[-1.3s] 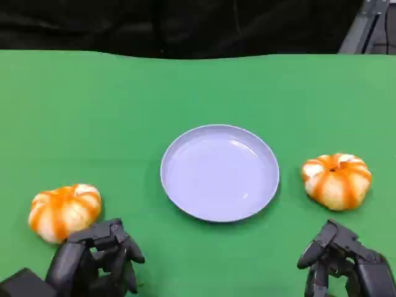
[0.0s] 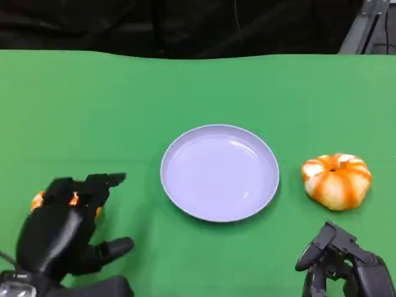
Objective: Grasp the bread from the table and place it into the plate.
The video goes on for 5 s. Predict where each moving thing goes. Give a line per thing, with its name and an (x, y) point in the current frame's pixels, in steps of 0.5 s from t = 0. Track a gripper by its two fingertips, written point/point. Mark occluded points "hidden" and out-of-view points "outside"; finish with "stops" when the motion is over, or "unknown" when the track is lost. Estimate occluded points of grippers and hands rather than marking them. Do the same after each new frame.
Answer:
orange-striped bread roll: (65, 212) (65, 212) (65, 211) (72, 191) (81, 166) (171, 136) (203, 158) (204, 168) (204, 178) (205, 184) (205, 184)
left gripper: (131, 243)/(124, 177) (110, 230)/(98, 158) (90, 226)/(80, 180) (92, 211)/(89, 177) (100, 192)/(104, 167) (184, 158)/(191, 152) (213, 176)/(222, 171) (210, 185)/(218, 155) (207, 193)/(214, 138) (186, 215)/(194, 159) (138, 255)/(150, 236)

